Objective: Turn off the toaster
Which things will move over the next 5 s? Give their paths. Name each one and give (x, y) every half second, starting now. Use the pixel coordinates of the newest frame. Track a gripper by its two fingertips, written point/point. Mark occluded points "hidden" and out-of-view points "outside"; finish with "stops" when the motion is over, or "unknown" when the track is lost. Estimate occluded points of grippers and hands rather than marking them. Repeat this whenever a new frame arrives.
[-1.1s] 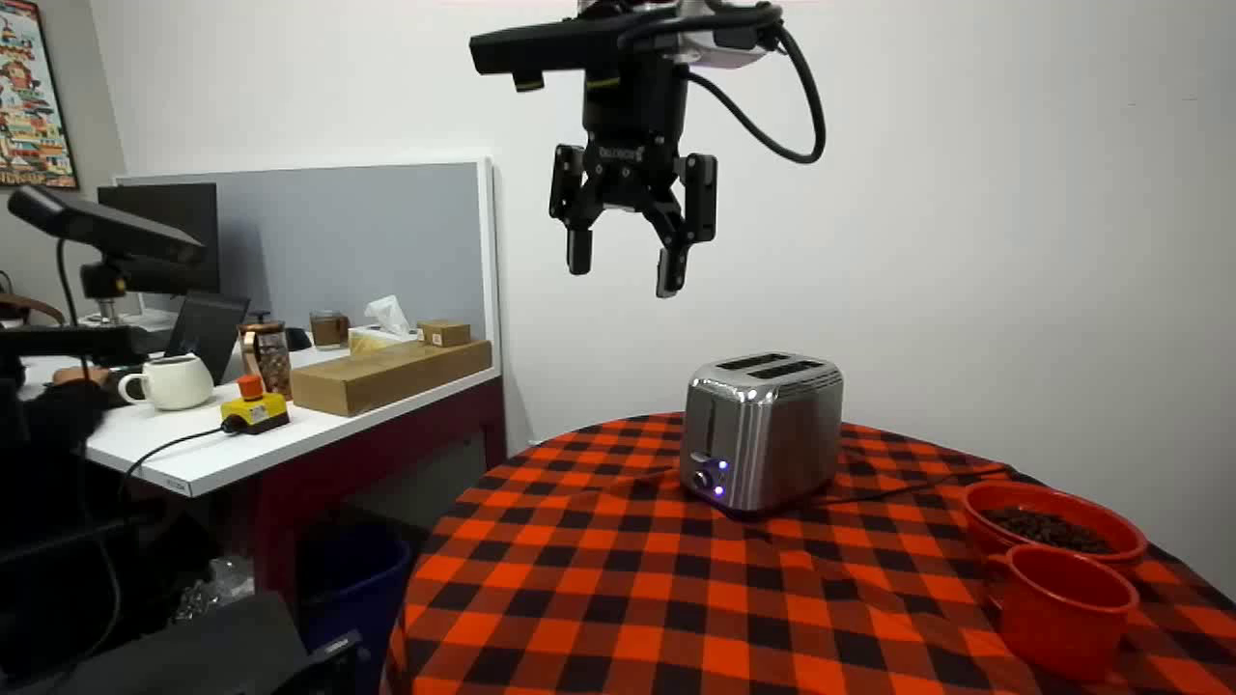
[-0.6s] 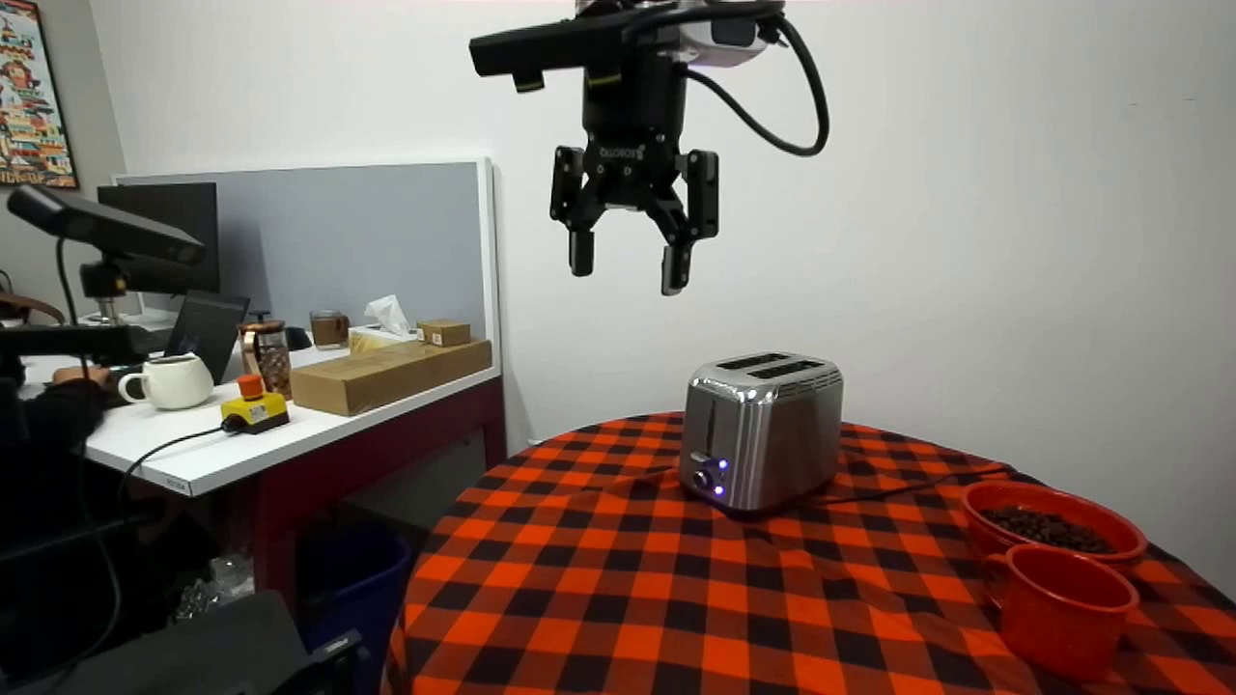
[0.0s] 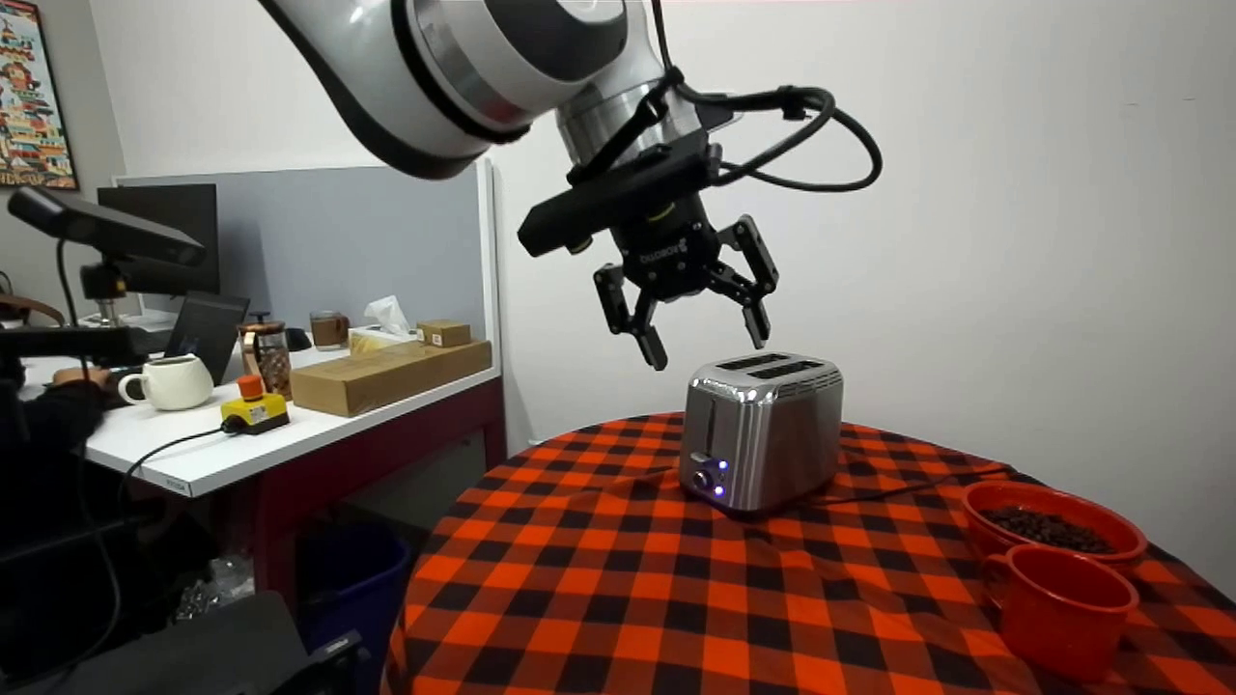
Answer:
gripper: (755, 344)/(665, 364) (792, 344)/(705, 358) (836, 446)/(747, 431) (778, 504)/(709, 477) (770, 502)/(708, 475) (781, 508)/(720, 481) (762, 528)/(705, 495) (773, 533)/(716, 500) (766, 523)/(709, 493) (719, 508)/(674, 466) (642, 496)/(597, 455)

